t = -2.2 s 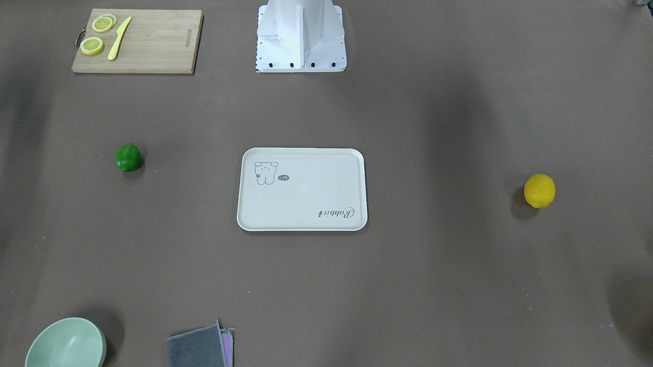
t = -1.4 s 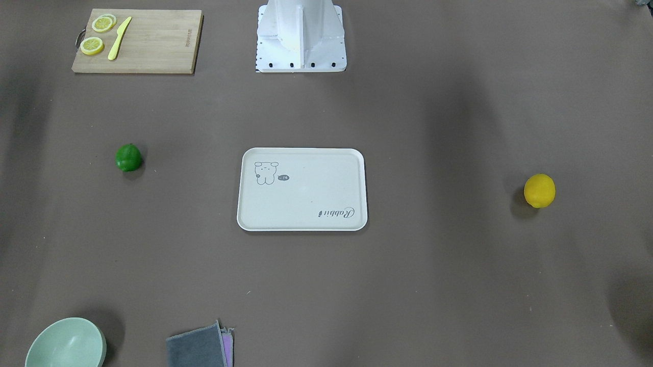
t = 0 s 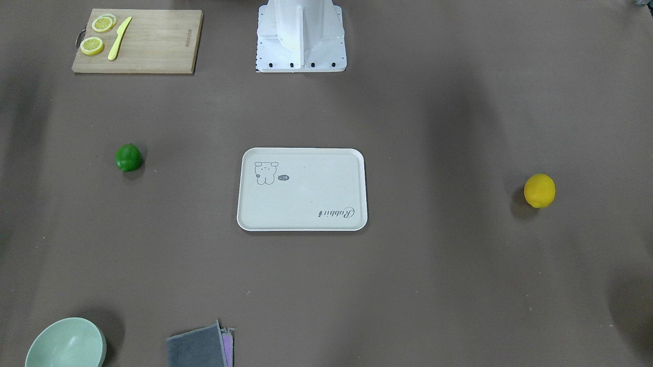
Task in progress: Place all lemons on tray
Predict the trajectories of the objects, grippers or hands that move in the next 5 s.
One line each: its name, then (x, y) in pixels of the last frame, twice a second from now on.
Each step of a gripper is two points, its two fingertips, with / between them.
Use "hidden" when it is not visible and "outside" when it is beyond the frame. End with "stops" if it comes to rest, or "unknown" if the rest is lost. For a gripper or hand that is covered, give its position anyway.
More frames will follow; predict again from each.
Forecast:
robot's left gripper: outside outside outside outside outside outside outside outside/(635, 182) (641, 197)/(597, 187) (632, 201)/(589, 191) (629, 217)/(588, 205)
robot's right gripper: outside outside outside outside outside (22, 173)/outside (56, 173)/(19, 179) (99, 168)/(63, 173) (127, 165)/(91, 169) (150, 159)/(114, 164) (154, 157)/(120, 162)

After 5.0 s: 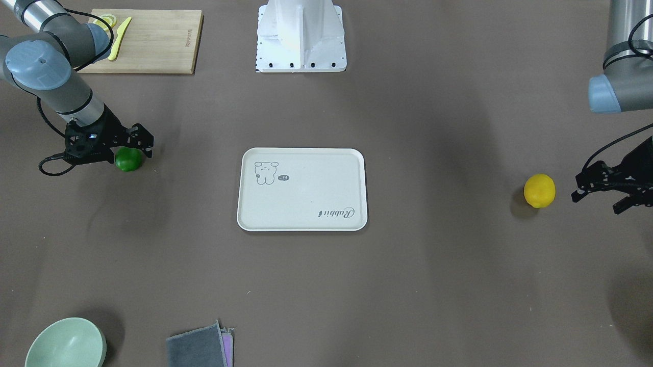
green lime: (129, 157) (131, 157) (133, 157) (142, 157) (159, 158) (176, 158) (188, 159) (199, 161) (211, 162) (236, 173) (253, 178)
yellow lemon: (540, 191) (540, 191) (540, 191) (540, 191) (540, 191) (541, 192) (521, 191) (496, 190) (471, 189) (408, 187) (369, 181)
robot's left gripper: (630, 216)/(588, 204) (628, 223)/(586, 211) (615, 224)/(574, 211) (592, 221)/(553, 207) (577, 213)/(541, 198) (571, 207)/(536, 194) (559, 193)/(535, 183) (525, 189)/(501, 179) (468, 197)/(444, 191) (405, 192)/(380, 188) (382, 188)/(357, 184)
robot's right gripper: (154, 157)/(120, 162) (147, 161)/(127, 163) (142, 158)/(122, 161) (165, 162)/(145, 165) (184, 161)/(163, 164) (192, 161)/(171, 164) (194, 160)/(173, 164) (210, 157)/(189, 161) (230, 169)/(208, 172) (255, 179)/(234, 182) (272, 184)/(251, 186)

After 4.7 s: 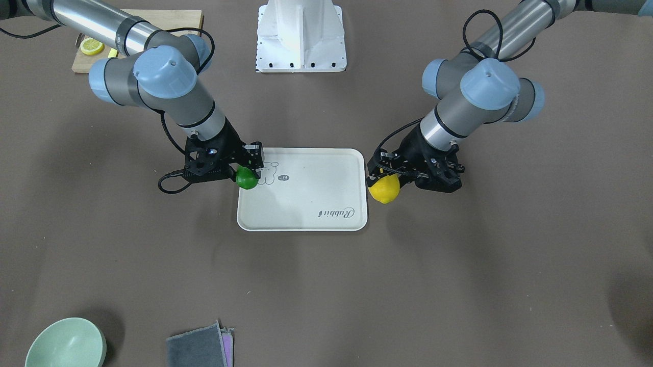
green lime: (246, 176) (258, 179) (265, 181) stops
yellow lemon: (385, 187) (359, 178) (341, 173) (337, 174) (332, 175) (334, 180) (337, 186) stops
robot's left gripper: (394, 190)/(369, 187) (373, 184)/(348, 180) (349, 173)/(325, 169) (341, 169)/(317, 165) (347, 183)/(322, 180) (355, 192)/(327, 188) (373, 192)/(337, 185) (450, 184)/(411, 173) (521, 184)/(480, 171) (636, 170)/(592, 154) outside
robot's right gripper: (264, 181)/(243, 184) (276, 185)/(255, 187) (284, 185)/(258, 188) (289, 183)/(252, 186) (281, 180)/(243, 184) (267, 179)/(230, 183) (217, 184)/(178, 190) (125, 188)/(84, 201) (44, 197)/outside outside outside

